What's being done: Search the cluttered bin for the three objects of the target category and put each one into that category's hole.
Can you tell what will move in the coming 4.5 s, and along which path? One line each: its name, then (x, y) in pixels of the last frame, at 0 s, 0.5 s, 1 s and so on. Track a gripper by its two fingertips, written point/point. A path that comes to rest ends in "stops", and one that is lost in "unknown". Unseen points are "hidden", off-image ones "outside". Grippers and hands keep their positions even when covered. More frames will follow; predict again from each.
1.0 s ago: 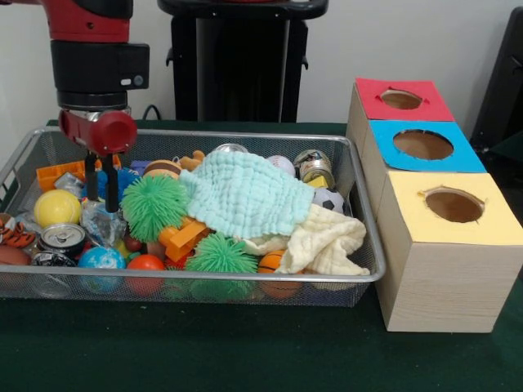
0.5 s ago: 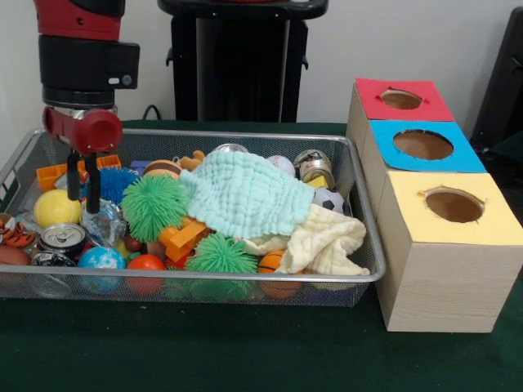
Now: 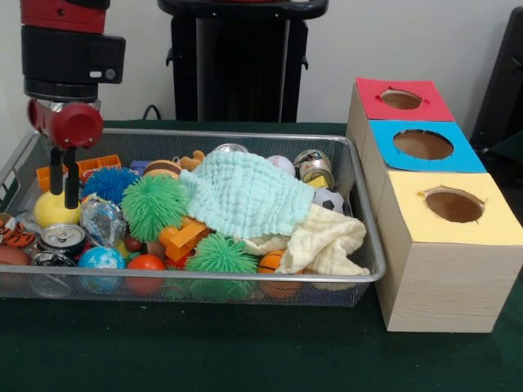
green spiky ball: (155, 207) (155, 207) (155, 207) (156, 207) (151, 204) (148, 203) stops
gripper: (67, 206)/(53, 195) (66, 209)/(57, 197) (104, 211)/(99, 199) (136, 208)/(134, 195) (127, 209)/(128, 196) (111, 207)/(112, 193) (114, 198)/(114, 185) (111, 201)/(112, 187) (108, 209)/(110, 195) (95, 218)/(97, 203)

